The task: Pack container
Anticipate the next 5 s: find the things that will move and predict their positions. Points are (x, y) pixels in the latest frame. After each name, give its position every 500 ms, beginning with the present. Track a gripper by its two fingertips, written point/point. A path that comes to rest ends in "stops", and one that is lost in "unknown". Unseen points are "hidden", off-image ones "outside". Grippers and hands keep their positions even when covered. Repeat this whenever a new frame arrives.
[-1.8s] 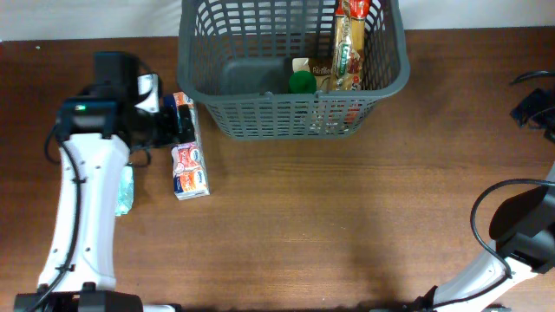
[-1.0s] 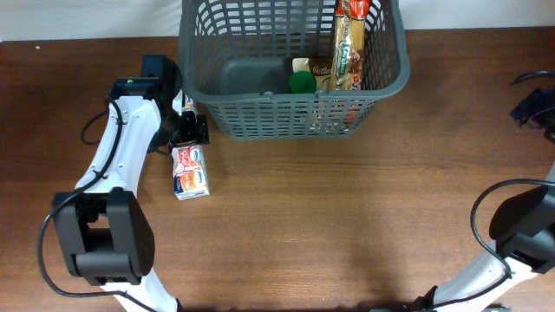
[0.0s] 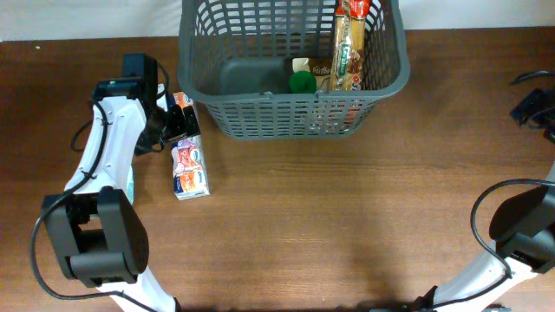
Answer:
multicolour tissue multipack: (187, 146) (187, 146) (187, 146) (187, 146) (187, 146) (187, 145) (166, 148) (83, 116) (129, 64) (199, 28) (234, 29)
small teal packet: (119, 191) (119, 191) (119, 191) (119, 191) (119, 191) (119, 191) (119, 191) (108, 200) stops
robot's left gripper: (156, 147)/(195, 133) (162, 158)/(199, 143) (163, 157)/(200, 142) (171, 164)/(207, 151) (170, 163)/(207, 150) (177, 164)/(201, 156) (172, 163)/(178, 160) (82, 139)/(87, 133) (112, 48)/(121, 44) (204, 5)/(214, 4) (226, 10)/(234, 8)

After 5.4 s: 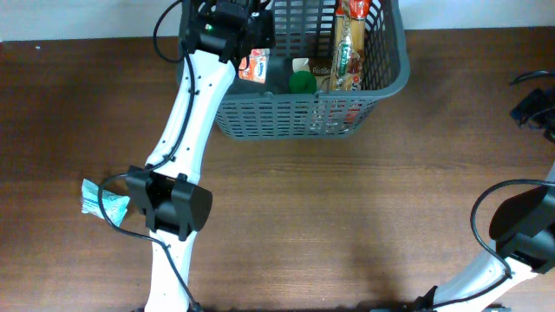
multicolour tissue multipack: (256, 36) (257, 51) (258, 60) (258, 66) stops
robot's left gripper: (254, 25)/(262, 25) (252, 43)/(264, 43) (242, 44)/(273, 42) outside (51, 72)/(103, 24) (36, 140)/(54, 87) (92, 185)/(114, 144) (101, 213)/(122, 175) (98, 211)/(118, 173) (102, 213)/(121, 176) (101, 219)/(119, 181)

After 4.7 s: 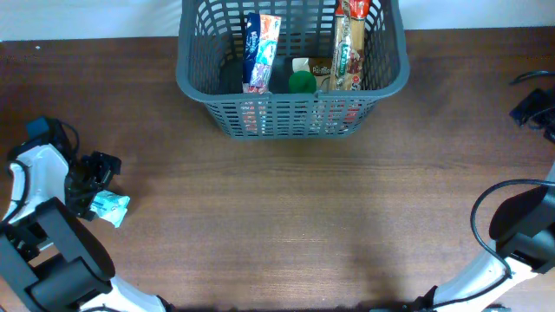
small teal packet: (105, 203) (105, 203) (105, 203) (107, 205) (109, 206) (106, 203) (60, 101) hidden hidden hidden hidden
robot's left gripper: (100, 214)/(118, 176) (104, 223)/(122, 186) (98, 222)/(115, 185) (103, 228)/(120, 191) (105, 229)/(121, 194) (113, 212)/(114, 210) (48, 95)/(50, 93) outside (244, 17)/(247, 17) (245, 35)/(248, 35) (235, 45)/(255, 43)

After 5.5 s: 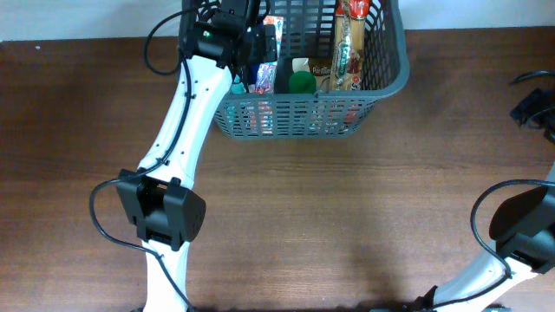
robot's left gripper: (222, 46)/(267, 41) (181, 9)/outside (115, 59)/(180, 46) (86, 127)/(156, 114) (125, 212)/(180, 195) (123, 231)/(178, 214) (168, 166)/(218, 175) (157, 193)/(206, 202) (156, 181)/(206, 191) (155, 178)/(205, 192) (163, 185)/(211, 201)

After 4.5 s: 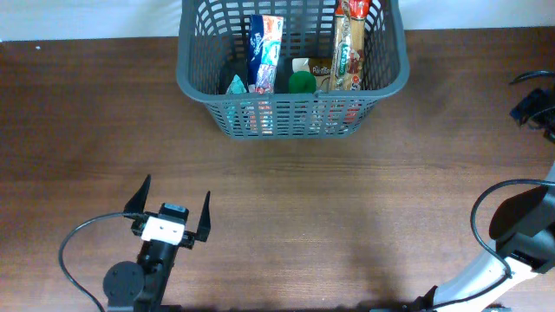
robot's left gripper: (155, 178)/(205, 192) (163, 185)/(211, 201) (167, 187)/(213, 202) (164, 187)/(210, 201) stops
robot's right gripper: (525, 128)/outside (525, 128)/outside (525, 128)/outside (525, 128)/outside (525, 128)/outside (525, 128)/outside (525, 128)/outside (527, 122)/outside outside outside (535, 30)/outside

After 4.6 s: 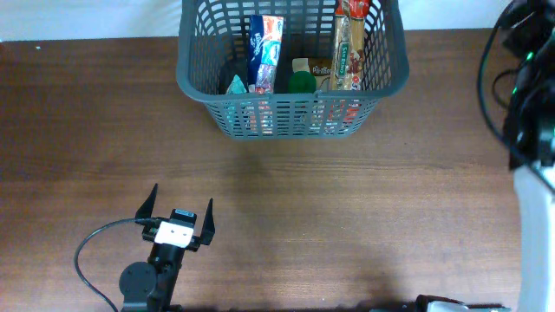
robot's right gripper: outside (532, 48)/outside (500, 130)/(546, 150) (474, 158)/(523, 170) (434, 167)/(489, 168) (423, 172)/(475, 172) (411, 176)/(459, 176) (400, 186)/(447, 185) stops

